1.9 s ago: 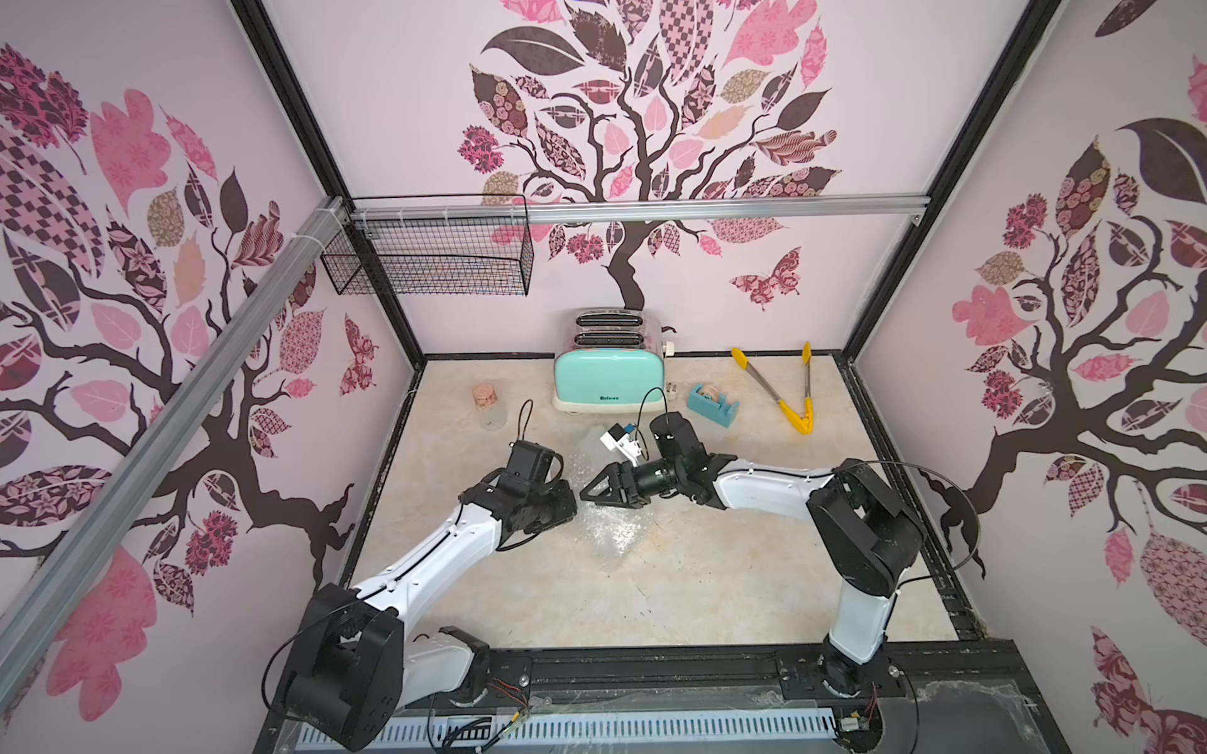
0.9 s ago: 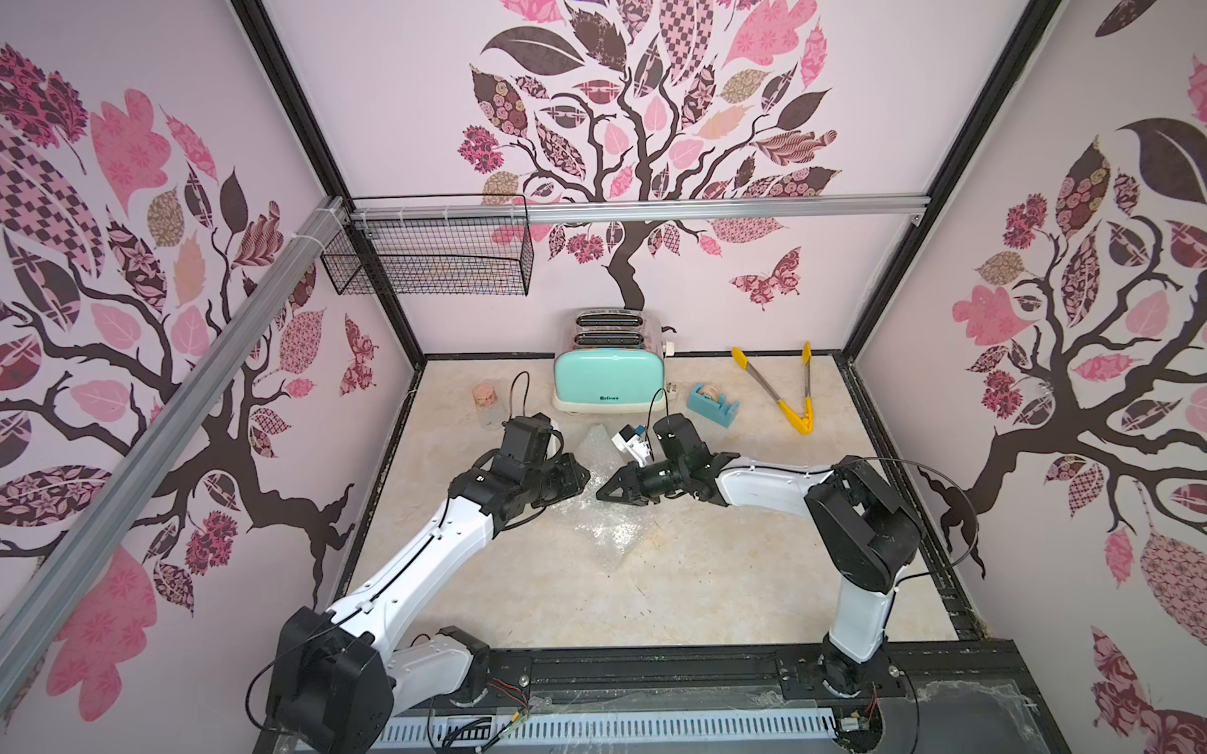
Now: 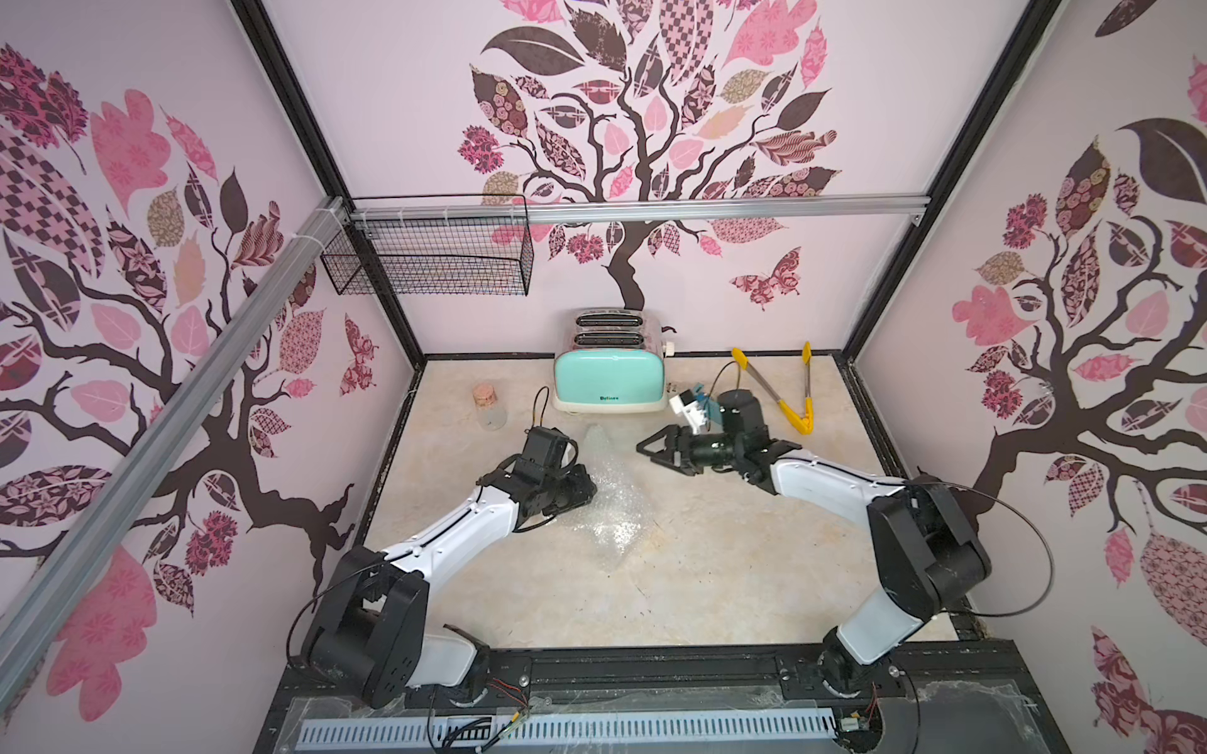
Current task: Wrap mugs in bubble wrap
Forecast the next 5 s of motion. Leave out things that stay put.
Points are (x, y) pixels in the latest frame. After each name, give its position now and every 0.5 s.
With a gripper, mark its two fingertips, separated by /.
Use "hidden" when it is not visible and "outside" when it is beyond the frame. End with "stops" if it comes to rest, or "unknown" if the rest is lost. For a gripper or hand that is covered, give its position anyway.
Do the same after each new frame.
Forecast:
robot's right gripper: (638, 447)/(652, 457) (738, 398)/(753, 417) (737, 383)/(751, 403) (729, 386)/(742, 409) (730, 394)/(741, 415) (728, 403)/(737, 423) (734, 412)/(739, 431) (741, 410)/(742, 428) (742, 414)/(741, 425) (744, 420)/(744, 421) (749, 427)/(749, 428)

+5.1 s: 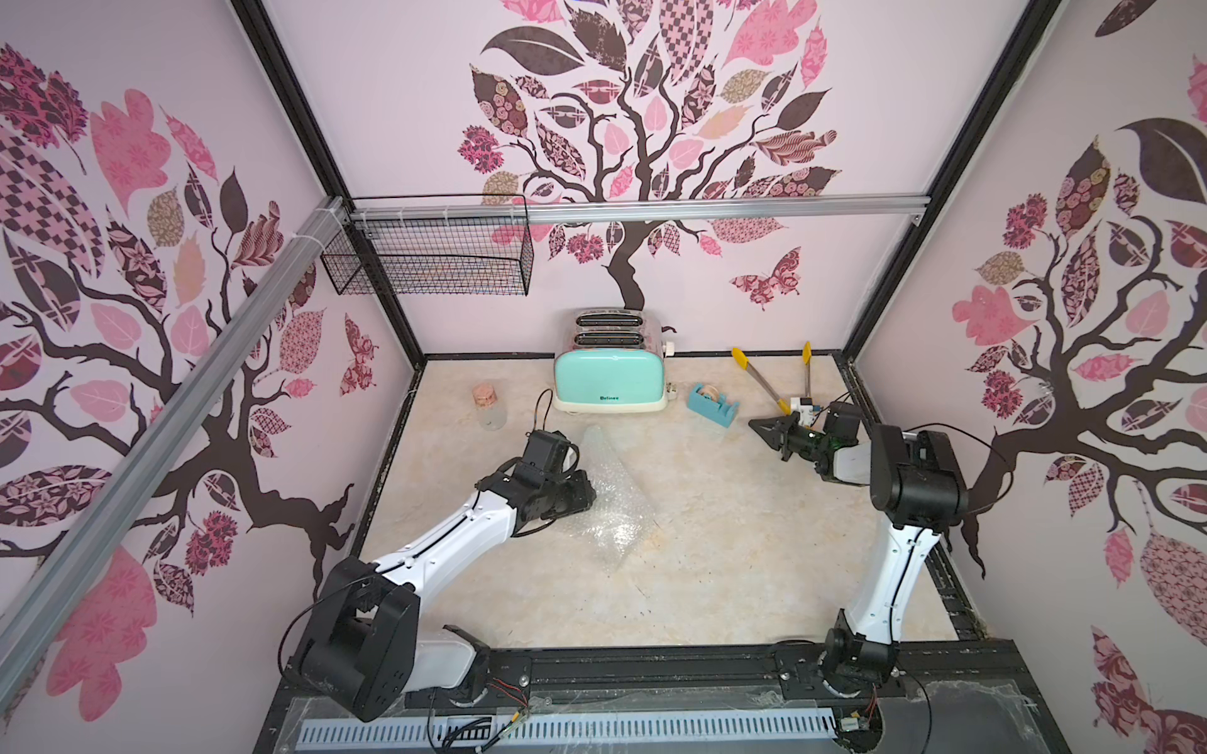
robot's right gripper: (751, 422)/(751, 423) (756, 399)/(758, 419) (751, 387)/(752, 414) (737, 396)/(738, 419) (738, 403)/(736, 425) (739, 406)/(737, 422) (743, 413)/(742, 414) (747, 422)/(747, 422) (756, 412)/(756, 413) stops

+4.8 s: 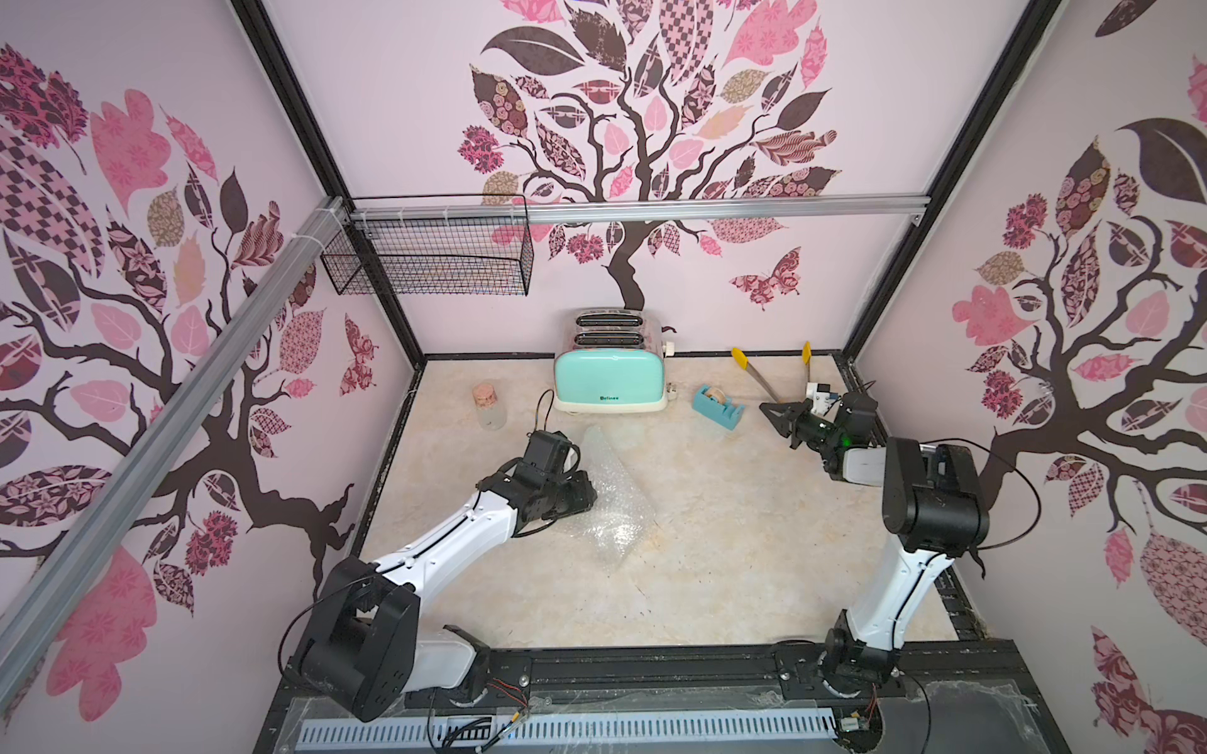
robot's right gripper: (762, 405)/(762, 406) (769, 420)/(769, 421) (767, 440)/(767, 440) (761, 434)/(761, 435) (757, 422)/(758, 422) (762, 421)/(763, 421) (767, 421)/(768, 421) (777, 399)/(778, 400) (732, 390)/(733, 390) (652, 471)/(653, 471) (628, 527)/(629, 526)

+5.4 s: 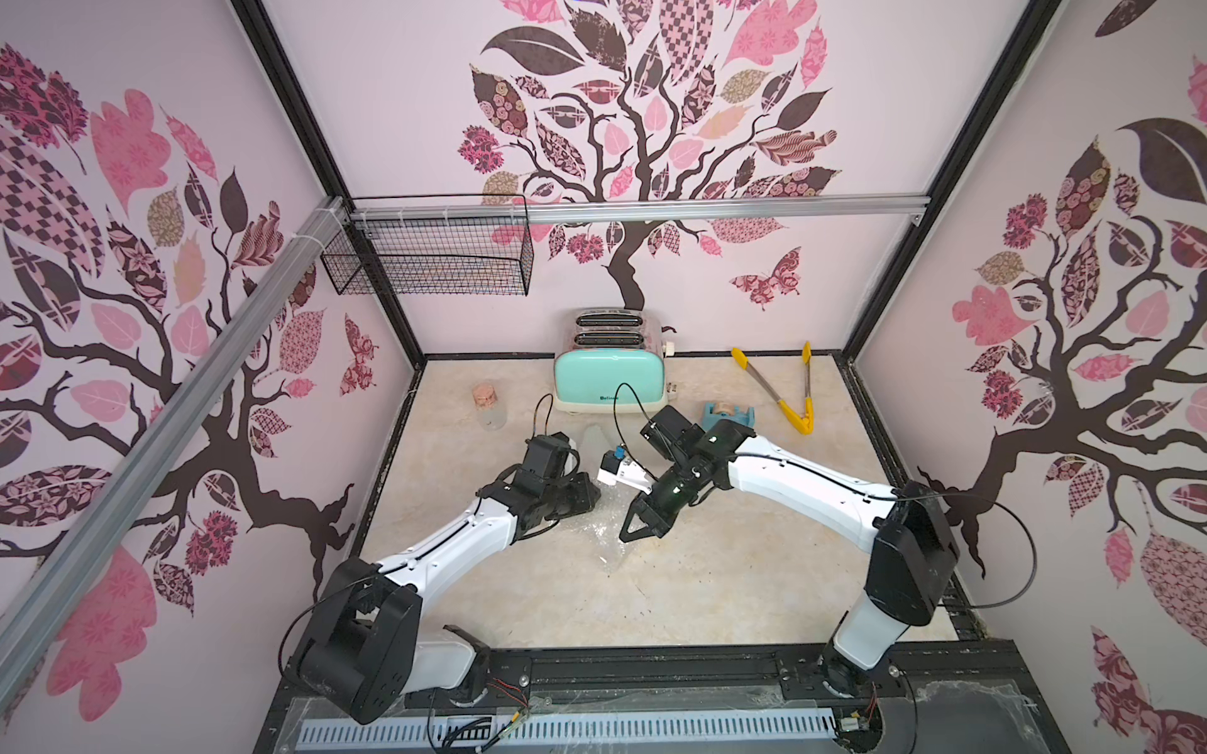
robot's right gripper: (623, 539)/(623, 538) (617, 528)/(618, 527) (615, 518)/(615, 518) (614, 514)/(614, 514) (613, 516)/(616, 512) (611, 514)/(617, 506) (611, 518)/(624, 505) (605, 528)/(626, 506) (605, 533)/(633, 502) (606, 535)/(637, 499) (606, 533)/(627, 508)

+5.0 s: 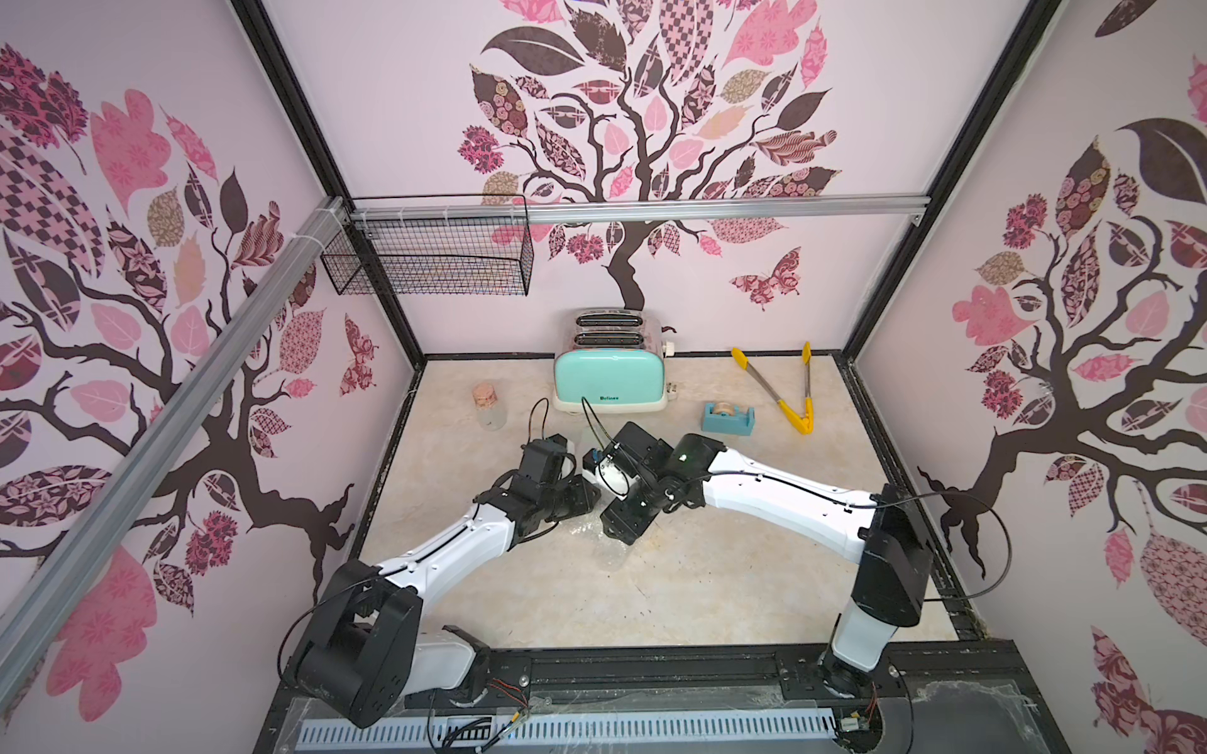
robot's left gripper: (592, 496)/(599, 494) (592, 496)/(599, 493) (590, 496)/(597, 494) (591, 495)/(598, 493) (591, 495)/(598, 493) (591, 495)/(597, 493) (591, 495)/(597, 493) (589, 495)/(598, 492) (579, 487)/(603, 480) (511, 463)/(556, 448) (427, 487)/(474, 464)
robot's right gripper: (606, 533)/(627, 508) (601, 526)/(609, 517) (594, 526)/(604, 514) (601, 534)/(617, 512) (604, 538)/(623, 511) (605, 529)/(625, 501) (600, 538)/(613, 517) (599, 541)/(615, 519) (602, 531)/(629, 498) (666, 478)/(709, 454) (791, 439)/(837, 453)

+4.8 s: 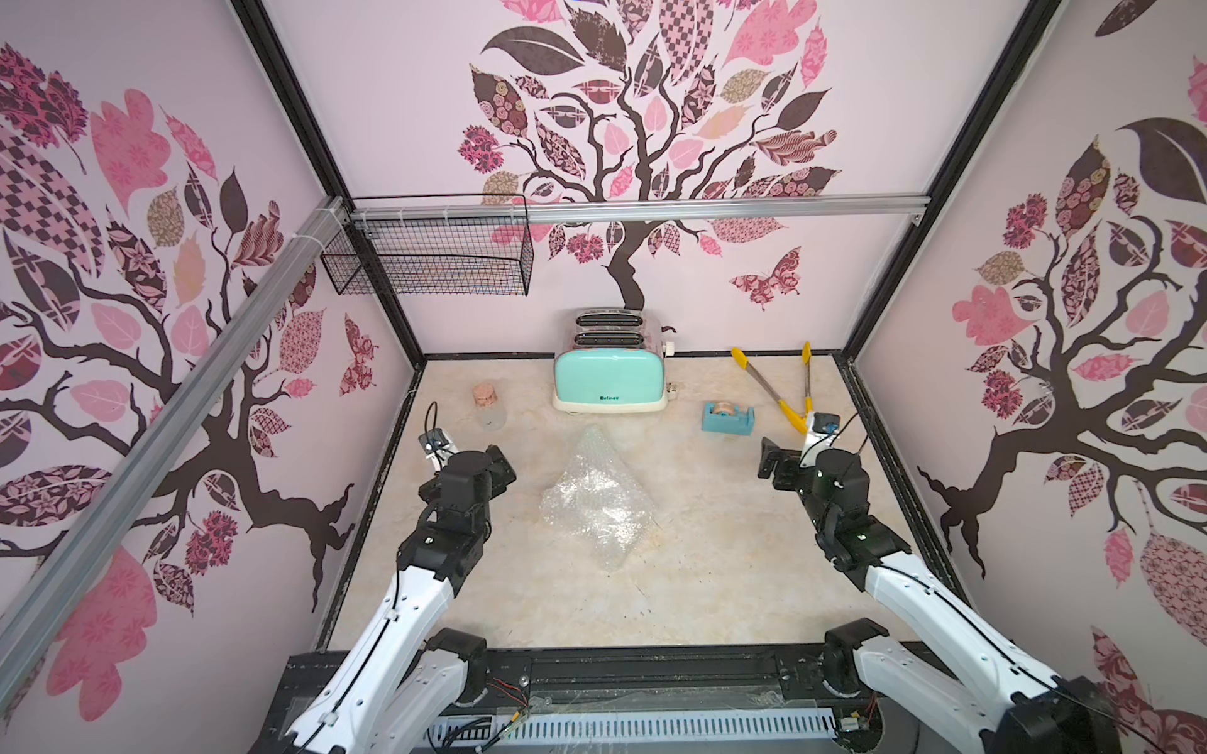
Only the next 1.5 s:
robot's left gripper: (446, 474)/(492, 449) (436, 488)/(482, 473) (453, 460)/(498, 451) (461, 456)/(505, 450)
robot's right gripper: (762, 440)/(811, 444) (797, 448)/(843, 465) (784, 451)/(830, 461) (776, 446)/(822, 452)

